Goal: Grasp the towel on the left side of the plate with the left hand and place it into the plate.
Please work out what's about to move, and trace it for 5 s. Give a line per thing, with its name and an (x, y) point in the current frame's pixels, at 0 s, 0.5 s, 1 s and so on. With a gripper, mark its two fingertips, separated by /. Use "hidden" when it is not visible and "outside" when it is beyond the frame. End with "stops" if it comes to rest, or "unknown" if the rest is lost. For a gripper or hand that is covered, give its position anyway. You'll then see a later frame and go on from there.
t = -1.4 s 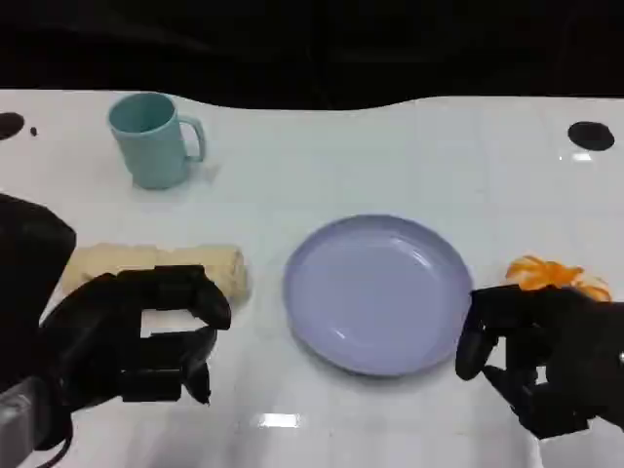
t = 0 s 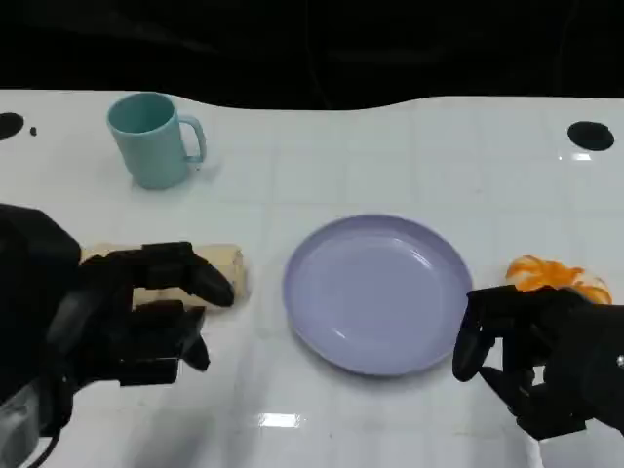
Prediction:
rolled beige towel: (154, 274) (154, 274) (154, 274) (154, 274) (152, 279) (155, 277) (186, 254) (308, 238) (365, 276) (371, 281) (371, 281)
left robot gripper: (202, 309)/(229, 301) (191, 311)/(221, 265) (180, 313)/(212, 228) (178, 309)/(202, 229) (179, 308)/(198, 250) (178, 304)/(200, 254) (210, 283)/(227, 229) (323, 270)/(344, 214) (384, 306)/(406, 254) (376, 323)/(416, 244) (336, 299)/(404, 224)
right robot gripper: (481, 370)/(461, 377) (473, 370)/(453, 379) (466, 371)/(446, 380) (462, 373)/(441, 382) (461, 376)/(440, 384) (462, 377)/(442, 386) (463, 377)/(442, 387) (471, 374)/(450, 384) stops

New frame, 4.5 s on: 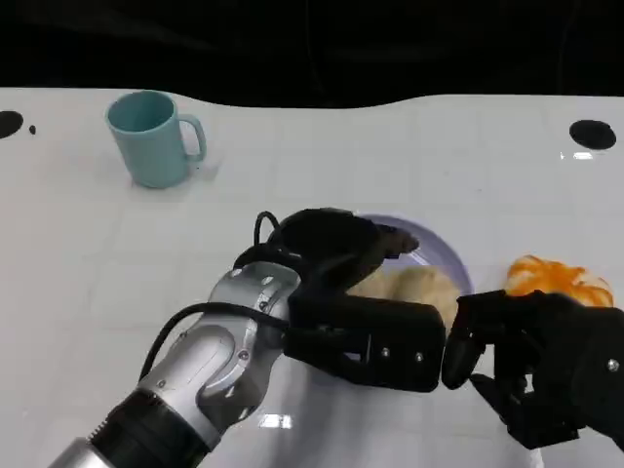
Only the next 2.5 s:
left robot gripper: (376, 323)/(416, 244) (336, 299)/(404, 224) (305, 277)/(363, 242) (242, 299)/(274, 313) (214, 344)/(232, 351) (215, 348)/(231, 350)
right robot gripper: (471, 376)/(450, 385) (471, 374)/(450, 384) (467, 373)/(447, 383) (464, 377)/(444, 388) (478, 377)/(458, 387) (487, 376)/(469, 386)

